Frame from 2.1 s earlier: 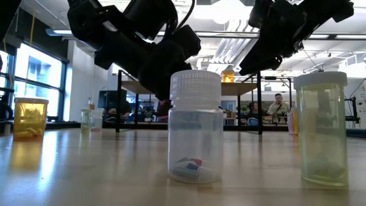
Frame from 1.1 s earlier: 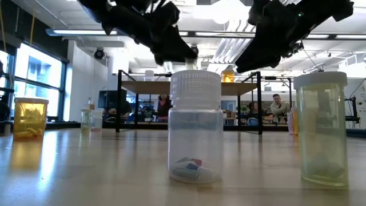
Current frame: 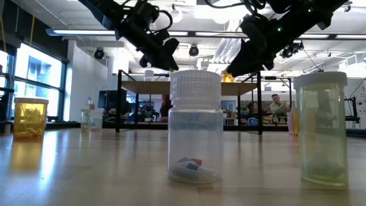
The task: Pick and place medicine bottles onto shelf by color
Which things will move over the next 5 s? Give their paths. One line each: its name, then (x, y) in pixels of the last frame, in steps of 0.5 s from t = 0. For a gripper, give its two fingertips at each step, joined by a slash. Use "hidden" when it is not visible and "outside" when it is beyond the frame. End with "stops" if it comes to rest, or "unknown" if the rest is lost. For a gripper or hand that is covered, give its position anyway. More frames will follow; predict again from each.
robot's left gripper: (173, 70)/(177, 69) (174, 74)/(178, 74) (173, 75)/(178, 74) (174, 73)/(181, 71) (178, 58)/(185, 56) (173, 25)/(179, 22) (170, 24)/(174, 20) (177, 44)/(181, 37) (178, 47)/(182, 40) stops
robot's right gripper: (227, 72)/(231, 76) (227, 72)/(231, 76) (227, 73)/(232, 77) (227, 73)/(232, 77) (228, 74)/(233, 78) (228, 70)/(231, 74) (242, 57)/(246, 59) (284, 81)/(285, 79) (311, 87)/(316, 88) (296, 93)/(311, 97) (288, 99)/(303, 102)

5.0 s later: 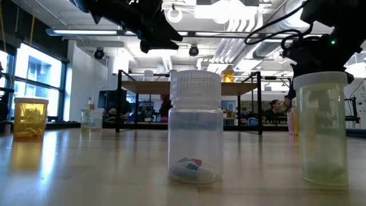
orange pill bottle: (302, 122) (302, 122) (302, 122) (302, 122) (292, 112) (282, 103) (258, 69) (246, 54) (242, 61) (237, 58) (235, 70)
robot's right gripper: (288, 99)/(303, 102) (288, 111)/(304, 111) (291, 115)/(305, 114) (294, 121)/(308, 120) (296, 121)/(306, 120) (277, 100)/(286, 102) (255, 65)/(262, 70) (243, 51)/(250, 56) (238, 59)/(245, 62) (234, 58)/(240, 60) (232, 69)/(239, 71)

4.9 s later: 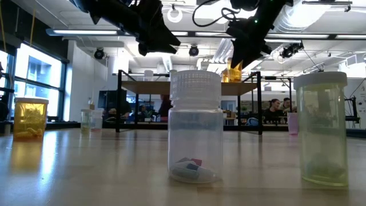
robot's left gripper: (176, 52)/(180, 45) (176, 52)/(179, 46) (175, 54)/(178, 47) (175, 54)/(178, 47) (175, 54)/(178, 47) (175, 54)/(178, 47) (175, 54)/(178, 47) (175, 54)/(178, 47) (172, 58)/(176, 52) (165, 64)/(168, 58) (154, 64)/(156, 59)
robot's right gripper: (232, 68)/(239, 70) (233, 69)/(240, 71) (232, 69)/(239, 71) (231, 73)/(238, 74) (231, 73)/(238, 75) (230, 74)/(239, 76) (229, 73)/(239, 75) (224, 64)/(235, 67) (227, 48)/(236, 50) (242, 50)/(246, 52) (257, 54)/(259, 59)

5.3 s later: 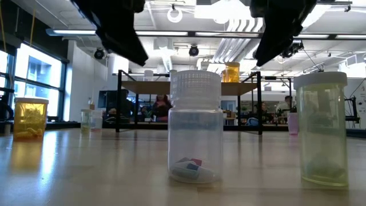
small pale green vial: (86, 120) (86, 120) (86, 120) (86, 120) (86, 120) (86, 120) (86, 120) (87, 117) (95, 93) (105, 64) (123, 56)
robot's left gripper: (144, 65)/(147, 60) (92, 81)/(101, 83) (80, 96)/(93, 99) (79, 98)/(94, 102) (84, 102)/(98, 105) (78, 113)/(92, 116) (82, 113)/(91, 115) (84, 112)/(91, 114) (91, 91)/(97, 91) (99, 63)/(105, 63) (132, 33)/(136, 32)
robot's right gripper: (256, 59)/(258, 66) (261, 65)/(263, 73) (260, 64)/(260, 71) (259, 65)/(259, 71) (259, 65)/(258, 70) (258, 65)/(258, 70) (258, 64)/(258, 70) (258, 64)/(258, 70) (257, 64)/(258, 70) (256, 63)/(257, 69) (254, 61)/(255, 68)

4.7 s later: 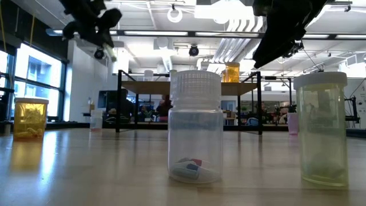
small pale green vial: (109, 52) (132, 58) (154, 65) (169, 69) (171, 71) (173, 73) (174, 73) (174, 73) (174, 73) (174, 73) hidden
robot's left gripper: (107, 48)/(113, 47) (144, 34)/(149, 33) (161, 53)/(166, 52) (168, 68)/(172, 68) (170, 71)/(174, 71) (169, 72)/(175, 71) (171, 67)/(178, 65) (171, 46)/(176, 44) (176, 51)/(180, 47) (181, 73)/(186, 68) (181, 74)/(185, 69)
robot's right gripper: (254, 61)/(255, 68) (254, 61)/(255, 68) (255, 61)/(256, 68) (255, 61)/(256, 68) (255, 61)/(256, 68) (255, 61)/(256, 68) (255, 61)/(256, 68) (254, 62)/(255, 68) (257, 54)/(260, 57) (272, 40)/(281, 41) (292, 65)/(306, 65)

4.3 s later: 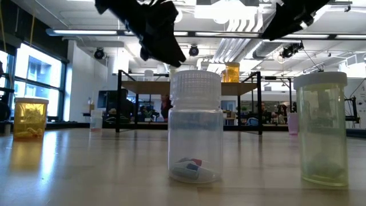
small pink pill bottle: (293, 124) (293, 124) (293, 124) (293, 124) (293, 124) (293, 124) (293, 124) (294, 124) (295, 123) (297, 123) (289, 108)
robot's left gripper: (180, 65)/(184, 61) (181, 75)/(185, 69) stops
robot's right gripper: (262, 39)/(269, 40) (287, 55)/(301, 55) (297, 89)/(311, 89) (291, 104)/(304, 104) (284, 106)/(299, 106) (282, 112)/(297, 111) (283, 118)/(298, 116) (286, 119)/(296, 118) (287, 119)/(294, 119) (292, 117)/(299, 118) (283, 99)/(289, 102)

